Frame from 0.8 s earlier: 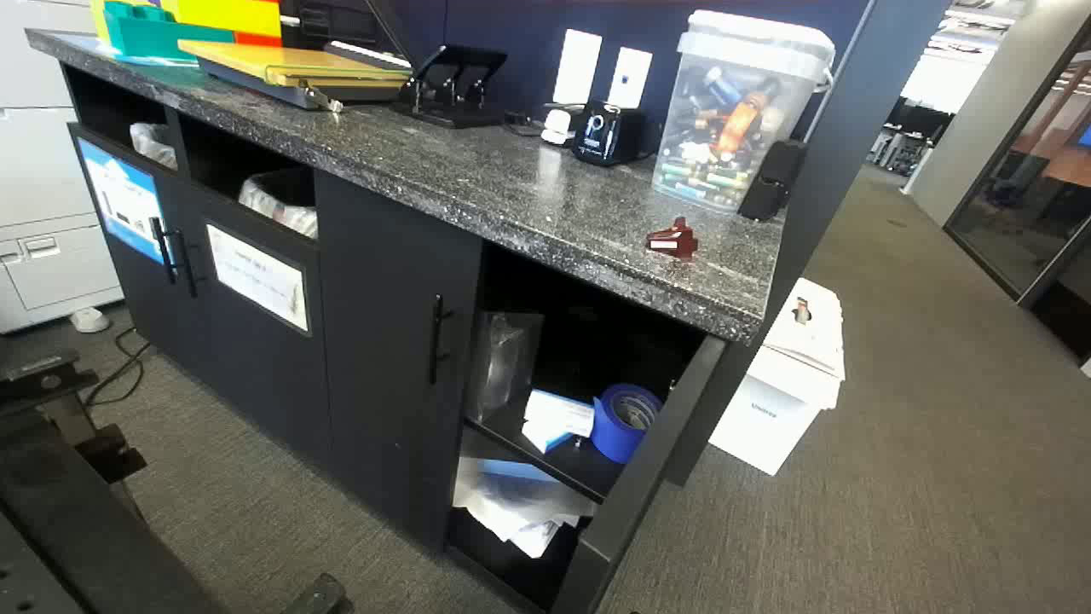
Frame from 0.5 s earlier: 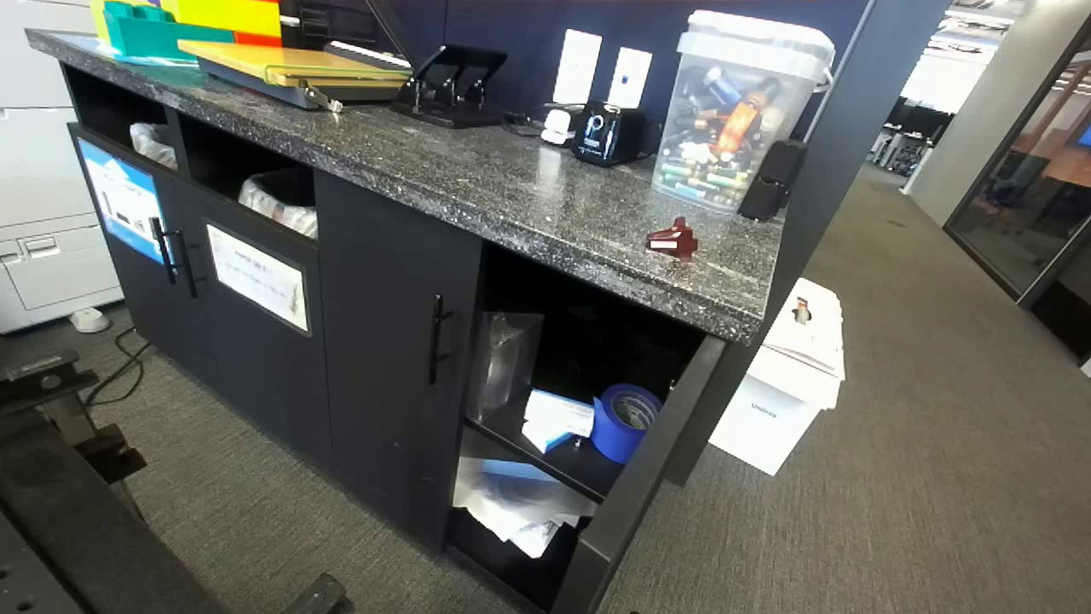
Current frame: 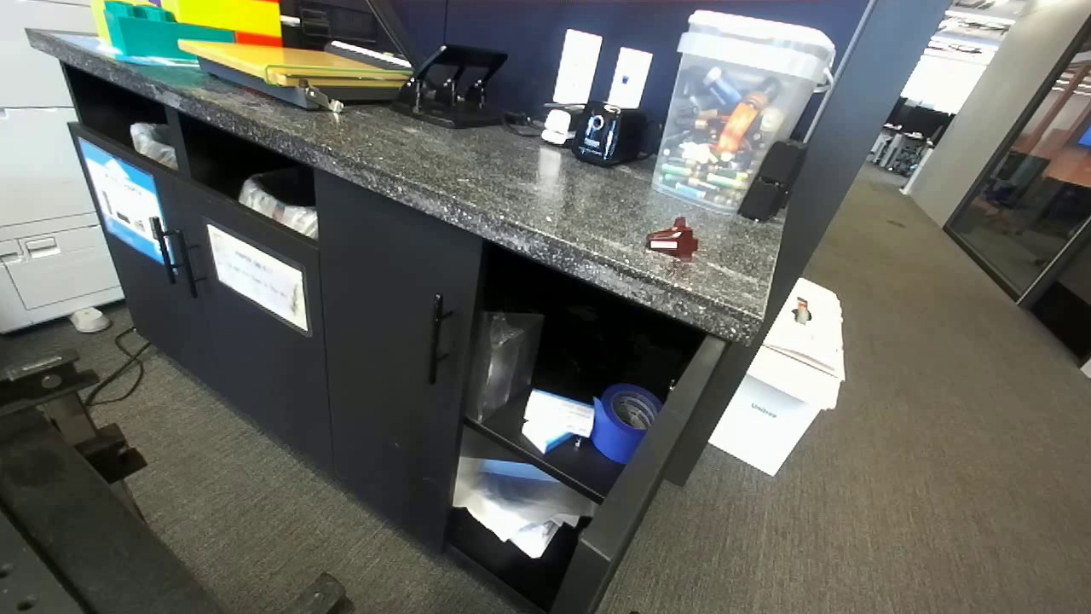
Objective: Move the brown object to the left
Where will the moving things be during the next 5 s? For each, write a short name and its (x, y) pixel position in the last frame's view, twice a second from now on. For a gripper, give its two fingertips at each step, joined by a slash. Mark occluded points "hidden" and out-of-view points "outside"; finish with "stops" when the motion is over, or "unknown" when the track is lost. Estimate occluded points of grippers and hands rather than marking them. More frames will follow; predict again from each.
brown staple remover: (673, 241) (673, 241) (673, 241) (673, 241) (674, 241) (679, 242) (683, 243) (676, 237) (591, 172) (466, 155) (453, 157)
gripper: outside outside outside (732, 75)/(673, 68) (713, 199)/(673, 180) (689, 255)/(659, 233) (681, 264)/(664, 249) (669, 253)/(662, 247) (594, 184)/(586, 179) (449, 164)/(443, 159) (444, 166)/(436, 160)

